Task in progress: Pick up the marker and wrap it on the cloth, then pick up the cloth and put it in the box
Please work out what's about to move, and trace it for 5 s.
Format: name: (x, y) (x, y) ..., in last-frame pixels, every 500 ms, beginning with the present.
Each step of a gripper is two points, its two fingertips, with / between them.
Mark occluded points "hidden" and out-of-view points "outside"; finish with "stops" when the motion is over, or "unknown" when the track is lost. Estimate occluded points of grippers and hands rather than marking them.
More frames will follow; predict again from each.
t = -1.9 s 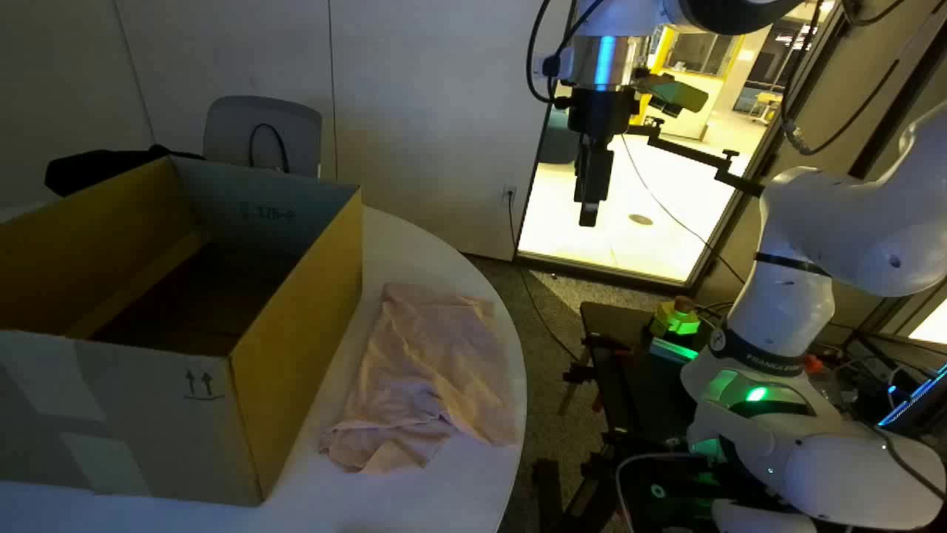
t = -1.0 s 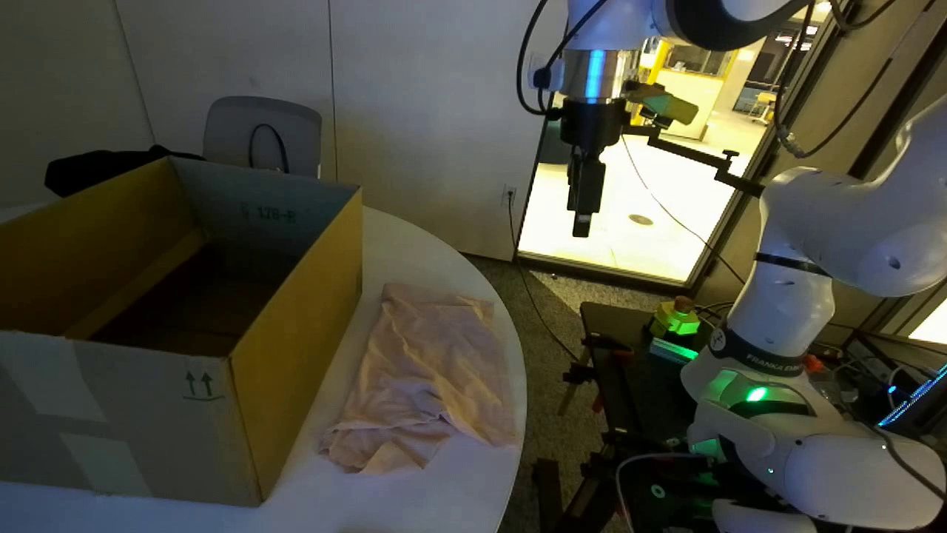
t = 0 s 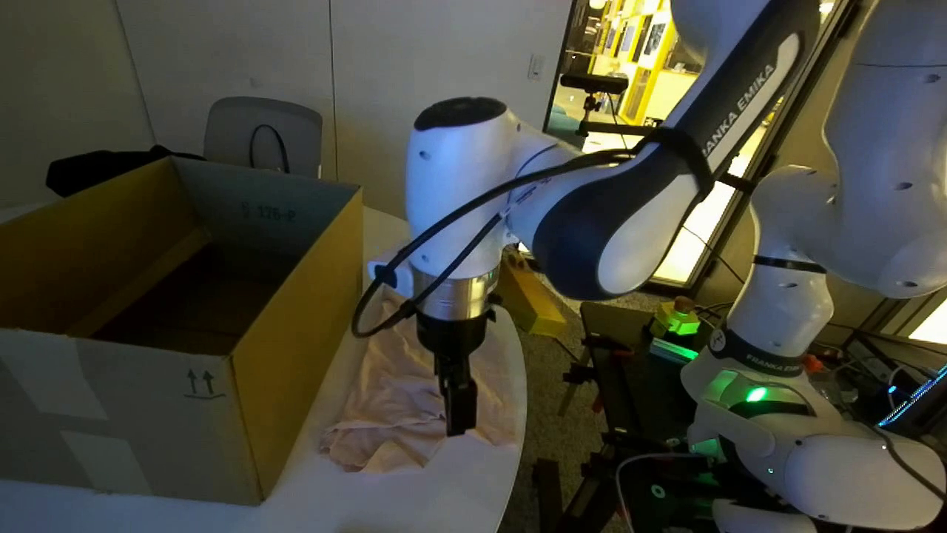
black and white marker: hidden hidden hidden hidden hidden hidden (400, 532) (405, 473) (434, 386) (448, 354) (449, 351)
gripper: (440, 374)/(454, 429) (388, 465)/outside (362, 516)/outside (361, 525)/outside outside outside outside (394, 468)/(394, 478) (425, 381)/(423, 388) (444, 348)/(442, 354) (441, 346)/(440, 352)

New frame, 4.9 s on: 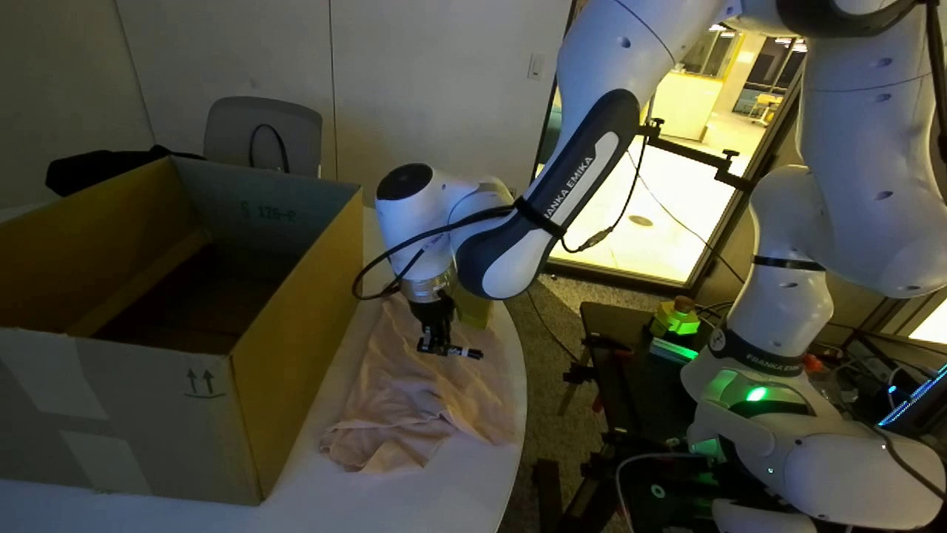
gripper: (444, 345)/(442, 351) (435, 355)/(433, 361) (436, 345)/(428, 369) (434, 344)/(424, 386) (447, 382)/(442, 431) (464, 401)/(464, 451) (465, 405)/(465, 453) (448, 407)/(448, 455) (431, 406)/(428, 453) (424, 407)/(420, 440) (428, 417)/(428, 422)

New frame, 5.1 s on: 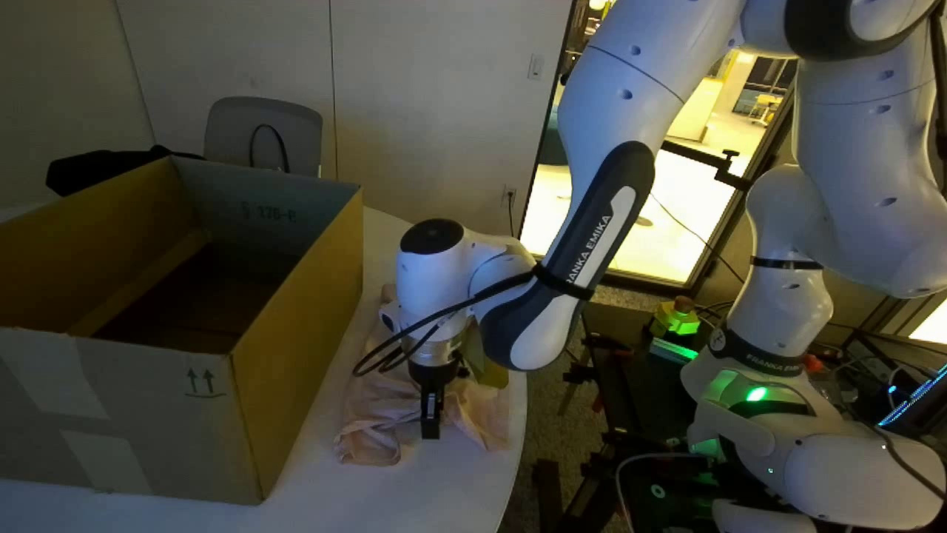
pale pink cloth: (423, 379) (434, 364) (435, 338) stops
gripper: (434, 416)/(434, 416) (449, 376)/(449, 377) (447, 320)/(447, 321) (455, 326)/(454, 327) (458, 324)/(448, 340) (463, 299)/(442, 329) (477, 296)/(457, 319) (479, 309)/(463, 329) (479, 317)/(465, 338) (474, 329)/(468, 341) (463, 336)/(463, 337)

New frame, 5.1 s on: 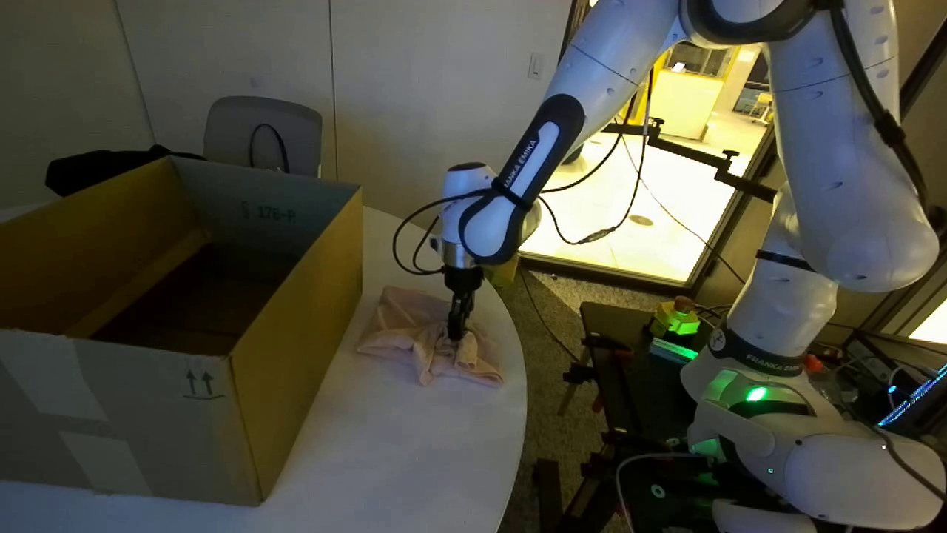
pale pink cloth: (431, 336) (423, 345) (413, 381) (403, 424) (391, 436) (386, 434) (386, 434) (386, 434) (386, 434) (389, 435) (402, 428)
gripper: (462, 336)/(462, 337) (449, 330)/(449, 331) (427, 370)/(427, 371) (439, 465)/(441, 467) (431, 475)/(442, 488) (404, 441)/(439, 482) (394, 409)/(426, 457) (394, 406)/(404, 455) (385, 421)/(381, 472) (388, 432)/(385, 471) (407, 435)/(407, 447)

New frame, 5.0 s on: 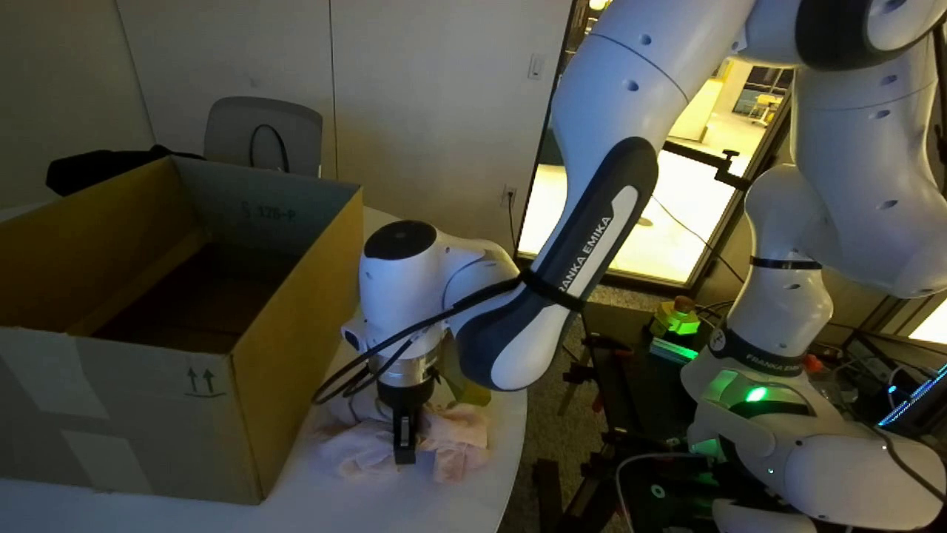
pale pink cloth: (402, 428) (407, 368) (363, 284) (316, 197) (265, 190) (240, 226) (215, 262) (212, 291) (213, 318) stops
gripper: (407, 435)/(407, 447) (413, 375)/(412, 384) (397, 274)/(395, 280) (332, 178)/(327, 182) (259, 196)/(254, 201) (218, 208)/(212, 213) (221, 194)/(203, 214) (227, 171)/(198, 205) (271, 143)/(246, 174) (321, 85)/(294, 110) (391, 82)/(361, 101)

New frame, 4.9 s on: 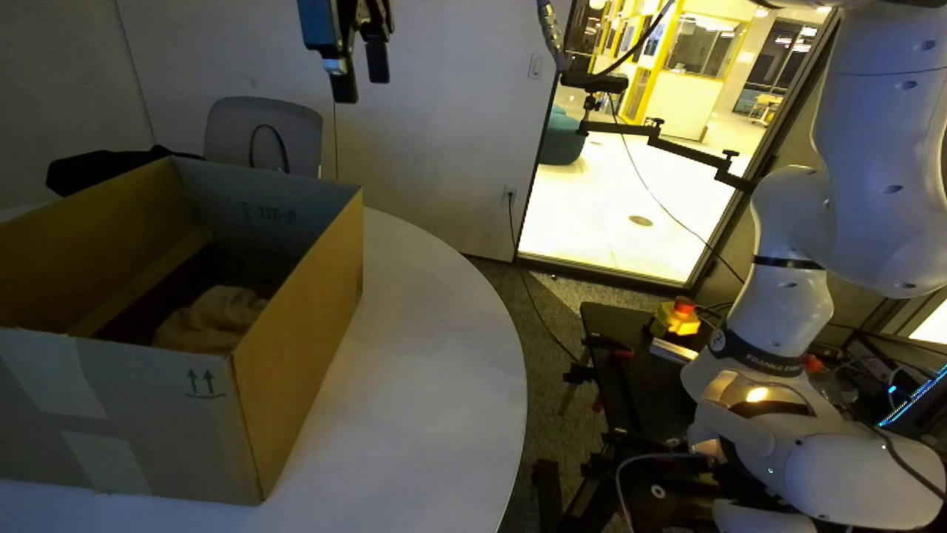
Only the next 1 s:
gripper: (380, 80)/(349, 100) (468, 100)/(446, 125) (539, 163)/(534, 200)

